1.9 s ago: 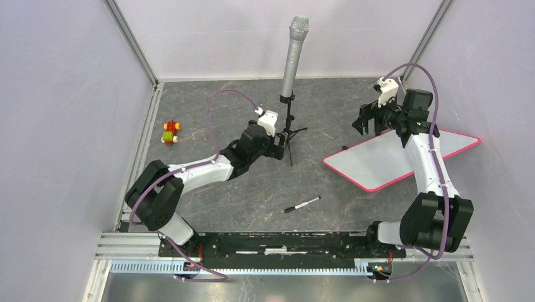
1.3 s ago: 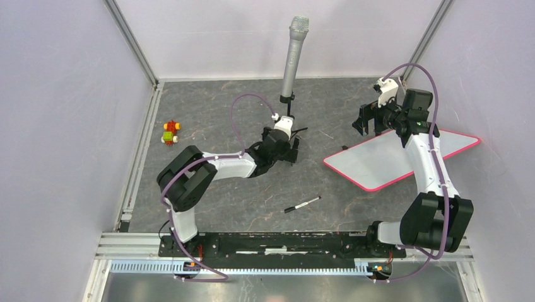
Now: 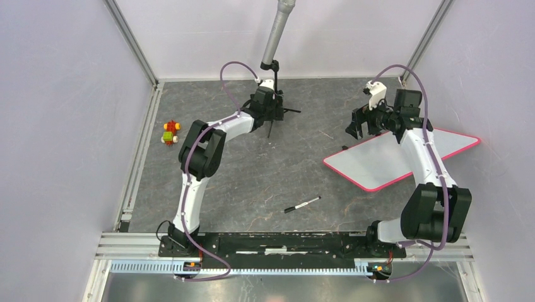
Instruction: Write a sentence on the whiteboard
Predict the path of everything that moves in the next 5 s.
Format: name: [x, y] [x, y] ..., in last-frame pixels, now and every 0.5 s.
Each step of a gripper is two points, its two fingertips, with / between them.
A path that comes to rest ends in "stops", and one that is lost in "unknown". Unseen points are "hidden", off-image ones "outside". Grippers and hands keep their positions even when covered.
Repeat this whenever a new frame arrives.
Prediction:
red-framed whiteboard: [399, 155] [399, 155] [399, 155] [399, 155] [399, 155] [399, 155] [395, 154] [378, 148] [364, 143] [358, 139] [357, 134]
robot's left gripper: [264, 112]/[281, 113] [264, 114]/[283, 116] [281, 145]/[293, 158] [272, 150]/[284, 163] [268, 149]/[280, 163] [265, 149]/[278, 164] [262, 148]/[275, 162] [252, 143]/[267, 155] [235, 134]/[251, 140] [230, 134]/[246, 138] [231, 135]/[247, 138]
robot's right gripper: [346, 129]/[363, 119] [332, 117]/[349, 102] [344, 119]/[361, 106] [340, 140]/[353, 132] [340, 149]/[353, 142] [340, 151]/[346, 148] [341, 151]/[343, 150] [326, 159]/[328, 157] [314, 169]/[314, 167] [318, 177]/[317, 174] [331, 180]/[329, 178]

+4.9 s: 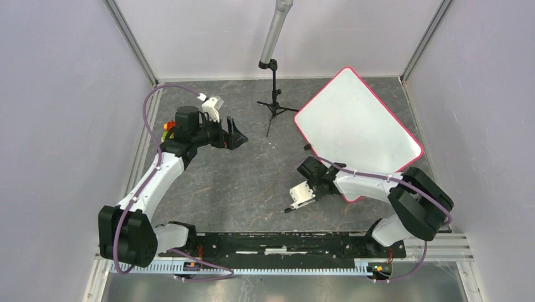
red-framed whiteboard: [356, 134] [363, 130] [366, 128] [367, 128] [367, 128] [367, 128] [367, 128] [367, 128] [367, 128] [367, 128] [359, 123]
white marker pen: [302, 204] [303, 205] [306, 206] [306, 204] [305, 203] [305, 203] [305, 203] [301, 198] [299, 193] [296, 191] [289, 180]
black marker cap: [289, 209] [291, 210] [296, 214] [297, 213] [296, 213] [296, 213] [296, 213] [291, 208] [289, 202] [286, 200] [279, 190]
robot's left gripper: [231, 135]/[247, 138] [231, 134]/[247, 138] [231, 134]/[247, 138] [231, 134]/[247, 138] [261, 161]/[273, 174] [295, 194]/[302, 212] [301, 193]/[308, 205] [303, 197]/[304, 199] [301, 194]/[302, 194] [297, 190]/[297, 190] [289, 177]/[290, 177]
robot's right gripper: [330, 180]/[328, 178] [344, 180]/[342, 178] [363, 185]/[357, 177] [342, 168]/[338, 150] [343, 150]/[360, 133] [354, 158]/[376, 156] [351, 170]/[369, 170] [355, 178]/[372, 178] [357, 179]/[372, 181] [362, 179]/[369, 181] [367, 175]/[367, 175]

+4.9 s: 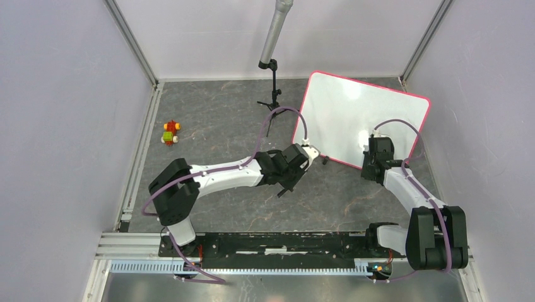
red-framed whiteboard: [360, 123] [353, 123] [334, 130] [308, 144] [281, 160] [277, 161] [273, 163] stops
white marker pen: [292, 184] [276, 167] [265, 162] [247, 145] [229, 123] [232, 123] [235, 123] [244, 128] [257, 140] [262, 152] [265, 158]
black marker cap: [282, 193] [267, 178] [256, 175] [241, 160] [226, 141] [229, 140] [232, 140] [238, 144] [246, 153] [249, 163] [252, 167]
robot's left gripper: [293, 182]/[294, 182] [277, 165]/[278, 165] [266, 161]/[267, 161] [252, 151]/[253, 151] [232, 122]/[232, 122] [234, 119]/[235, 120] [234, 119]/[235, 119] [243, 122]/[244, 122] [260, 137]/[260, 137] [264, 149]/[264, 149] [270, 157]/[270, 157]
robot's right gripper: [368, 175]/[368, 175] [365, 174]/[365, 174] [360, 172]/[360, 172] [352, 173]/[352, 173] [328, 180]/[328, 180] [321, 192]/[324, 188] [313, 202]/[318, 195] [304, 203]/[308, 184] [290, 147]/[299, 123] [279, 153]/[281, 133] [276, 151]/[277, 140]

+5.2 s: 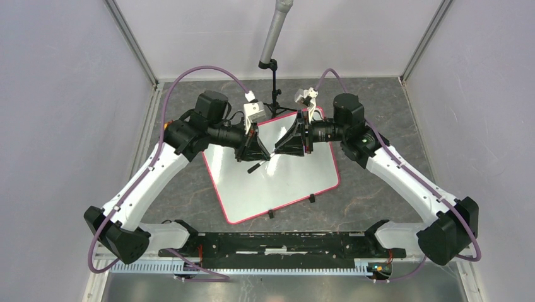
white marker pen: [267, 160] [273, 149] [273, 150] [275, 155] [279, 161] [280, 163] [281, 164] [281, 163] [297, 132] [307, 138] [308, 153]
black marker cap: [253, 169] [258, 155] [258, 155] [260, 161] [263, 167] [264, 168] [265, 169] [265, 168] [261, 169] [214, 116] hidden
robot's left gripper: [270, 157]/[271, 157] [263, 151]/[269, 168] [259, 152]/[263, 161] [263, 165]/[263, 166] [265, 173]/[265, 173] [267, 174]/[267, 174] [267, 174]/[267, 175] [267, 176]/[267, 176] [264, 171]/[264, 172] [222, 120]/[223, 121] [192, 144]/[193, 144]
robot's right gripper: [275, 150]/[276, 145] [281, 141]/[281, 141] [281, 141]/[281, 141] [283, 149]/[284, 140] [283, 163]/[281, 149] [280, 166]/[278, 158] [280, 168]/[278, 161] [278, 165]/[278, 164] [295, 139]/[295, 138] [310, 135]/[310, 134] [312, 152]/[312, 150]

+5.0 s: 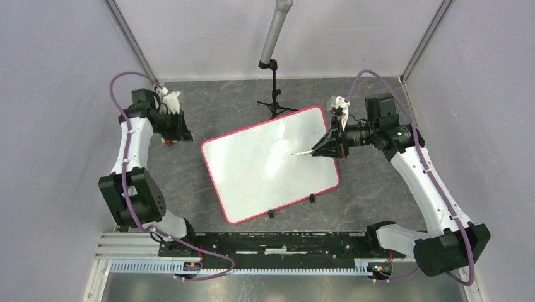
white marker pen: [308, 153] [302, 158] [297, 160] [293, 157] [285, 154] [265, 147] [236, 163] [230, 160] [228, 160] stops
robot's left gripper: [191, 138]/[192, 138] [197, 163]/[197, 163] [199, 169]/[200, 169] [194, 170]/[197, 170] [192, 167]/[202, 168] [193, 134]/[201, 134] [205, 145]/[209, 145] [210, 149]/[211, 149] stops
robot's right gripper: [312, 151]/[312, 150] [306, 158]/[306, 157] [299, 160]/[299, 159] [294, 156]/[294, 155] [289, 154]/[289, 152] [267, 145]/[267, 143] [235, 163]/[235, 161] [226, 160]/[226, 158] [225, 160]/[225, 158] stops

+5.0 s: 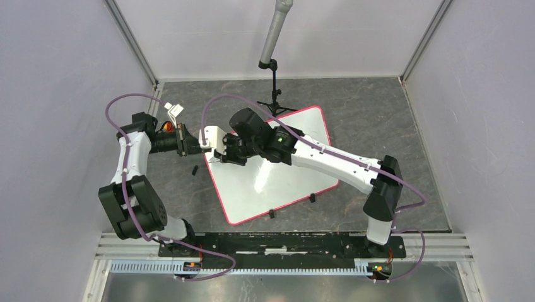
white marker pen: [225, 159] [223, 159] [225, 150] [226, 149] [228, 156] [230, 156] [233, 147] [234, 159] [234, 158] [236, 156] [237, 148]
robot's right gripper: [221, 159]/[221, 157] [221, 160]/[221, 158] [222, 149]/[222, 147] [223, 148]/[223, 146] [227, 158]/[227, 157] [227, 152]/[227, 150] [229, 141]/[230, 140] [232, 159]/[232, 157] [231, 158]/[231, 156] [234, 154]/[234, 152] [231, 149]/[231, 147]

